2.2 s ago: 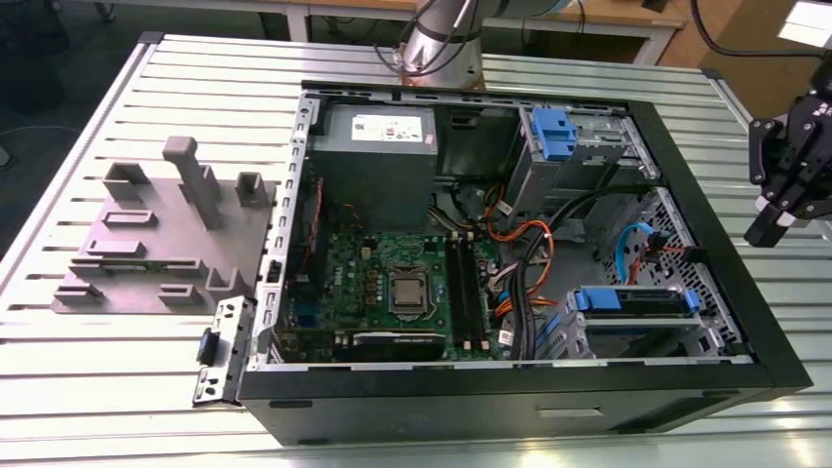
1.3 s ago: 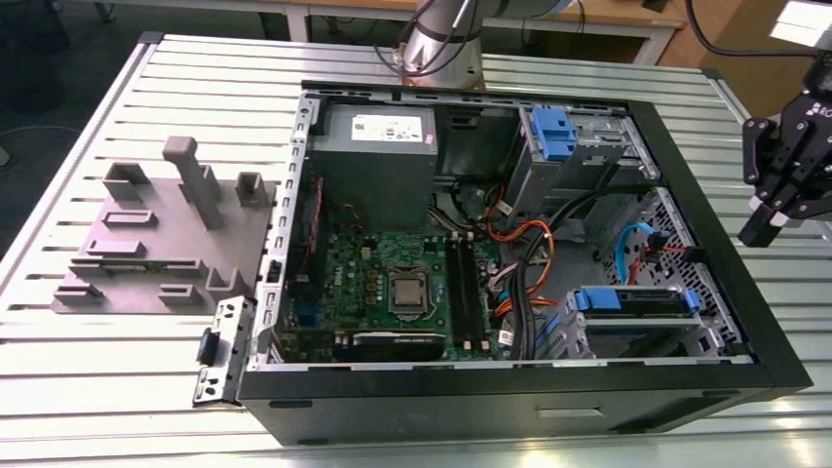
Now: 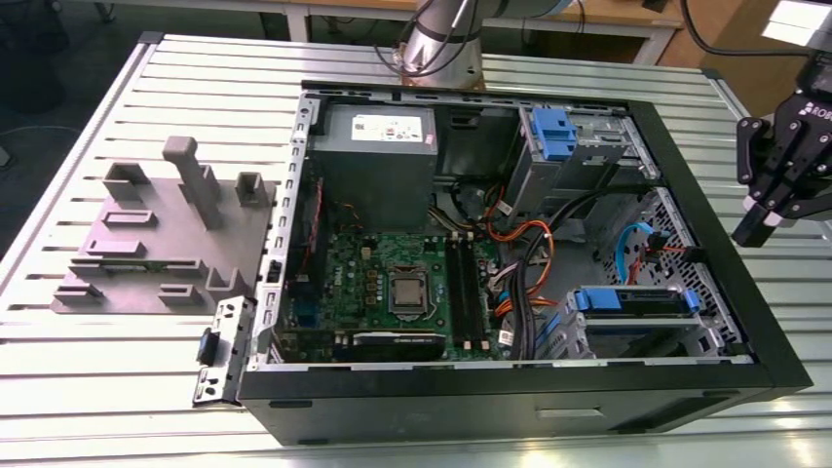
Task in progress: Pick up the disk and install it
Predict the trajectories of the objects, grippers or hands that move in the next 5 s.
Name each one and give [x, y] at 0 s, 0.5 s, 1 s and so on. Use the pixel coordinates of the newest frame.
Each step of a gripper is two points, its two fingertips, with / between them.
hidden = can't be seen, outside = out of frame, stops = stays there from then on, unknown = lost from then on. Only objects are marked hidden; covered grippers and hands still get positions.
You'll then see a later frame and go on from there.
gripper: [747, 243]/[748, 243] [744, 242]/[744, 243] [743, 242]/[743, 243] [742, 242]/[743, 243] [742, 242]/[742, 243] [736, 237]/[736, 237] [733, 237]/[734, 238] [731, 238]/[732, 239] [728, 240]/[729, 241] [723, 244]/[723, 244] [718, 243]/[719, 244]

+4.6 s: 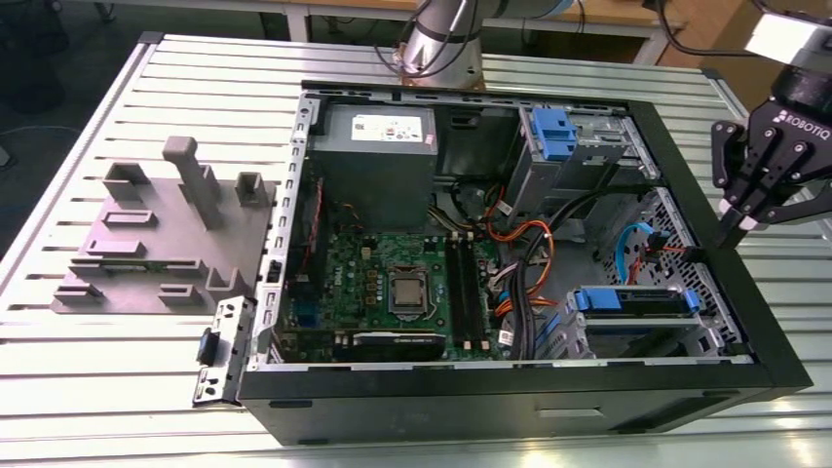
gripper: [722, 244]/[722, 245] [717, 243]/[718, 244] [711, 243]/[712, 243] [710, 243]/[711, 243] [706, 242]/[706, 243] [703, 243]/[703, 243] [702, 243]/[704, 243] [697, 238]/[709, 248] [698, 240]/[712, 250] stops

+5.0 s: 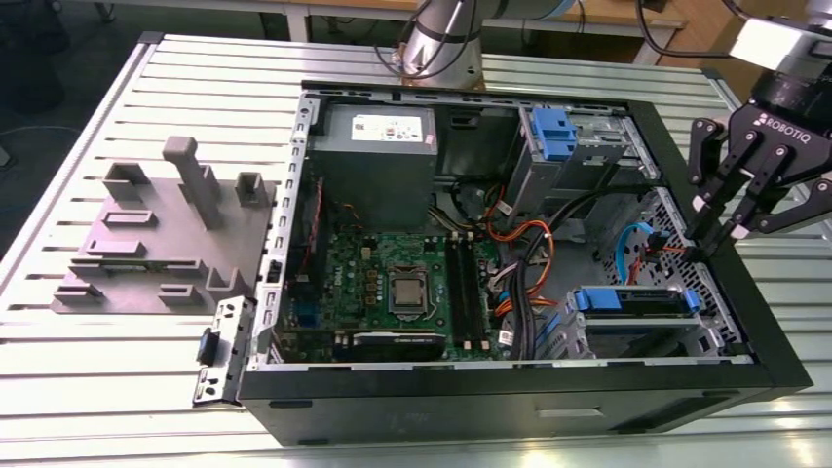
black power cable connector: [695, 255] [695, 255] [695, 255] [695, 255] [695, 255] [695, 255] [695, 256] [692, 256] [684, 256] [675, 256] [672, 257]
gripper: [695, 239]/[714, 254] [695, 240]/[715, 255] [695, 241]/[715, 256] [693, 242]/[712, 257] [691, 244]/[710, 259] [690, 245]/[709, 260] [696, 251]/[703, 257] [693, 252]/[699, 257] [684, 252]/[690, 257] [678, 251]/[684, 256] [673, 251]/[678, 256]

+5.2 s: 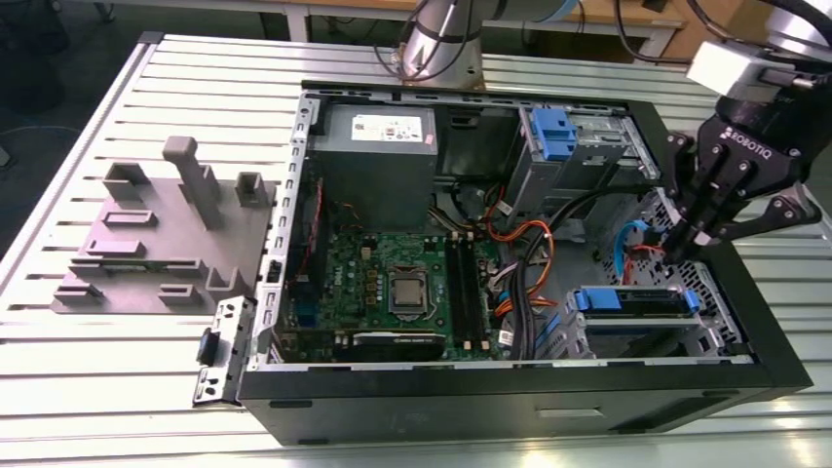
black power cable connector: [671, 257] [669, 260] [668, 263] [667, 264] [666, 265] [665, 266] [664, 267] [664, 270] [664, 272] stops
gripper: [674, 253]/[680, 258] [674, 255]/[679, 260] [673, 257]/[678, 262] [673, 257]/[678, 262] [671, 258]/[677, 263] [667, 259]/[672, 264] [670, 261]/[674, 266] [670, 264]/[675, 269] [668, 268]/[673, 273] stops

